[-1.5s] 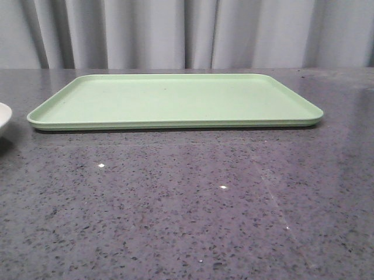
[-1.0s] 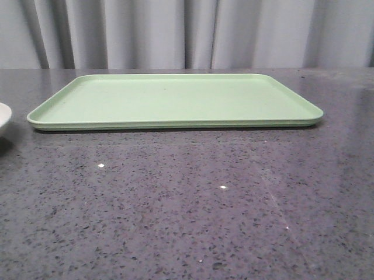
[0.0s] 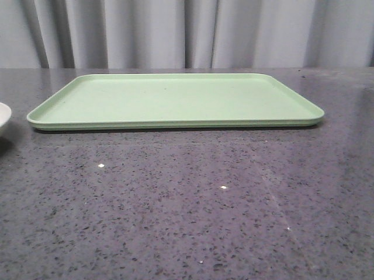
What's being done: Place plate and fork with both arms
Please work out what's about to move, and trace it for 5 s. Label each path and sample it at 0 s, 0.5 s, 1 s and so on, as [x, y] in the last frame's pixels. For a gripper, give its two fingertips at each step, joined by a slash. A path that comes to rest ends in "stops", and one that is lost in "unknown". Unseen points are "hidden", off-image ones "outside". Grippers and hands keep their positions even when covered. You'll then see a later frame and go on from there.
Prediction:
pale pink plate: [5, 118] [5, 118] [5, 118] [5, 118] [5, 118] [5, 118] [5, 118] [4, 117] [2, 115] [6, 121] [23, 47]

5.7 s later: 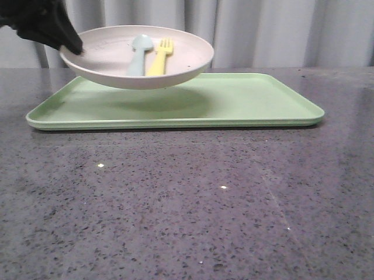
pale pink plate: [137, 57] [145, 72] [152, 88] [155, 94] stops
yellow fork: [161, 58] [167, 72] [172, 86] [175, 92] [175, 92] [175, 92] [175, 92] [177, 89] [189, 74] [201, 59] [221, 44]
light blue spoon: [140, 55] [146, 70] [152, 85] [155, 91] stops
robot's left gripper: [82, 54]/[83, 53] [105, 88]/[106, 88] [102, 91]/[113, 86] [84, 53]/[99, 47] outside outside stops
robot's right gripper: outside outside outside outside outside outside/[287, 6] [186, 43]/[220, 47] [183, 90]/[215, 90] [182, 107]/[212, 107] [194, 107]/[199, 107] [230, 54]/[235, 54]

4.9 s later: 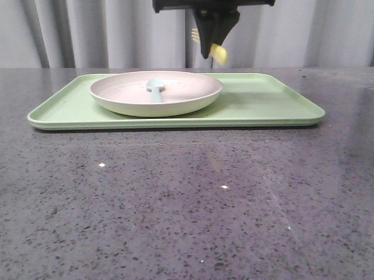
yellow fork: [210, 47] [255, 44] [264, 73] [258, 99] stops
robot's right gripper: [219, 66]/[224, 66] [266, 70]/[272, 70] [265, 82]/[286, 82] [267, 56]/[294, 57] [333, 33]/[367, 35] outside stops

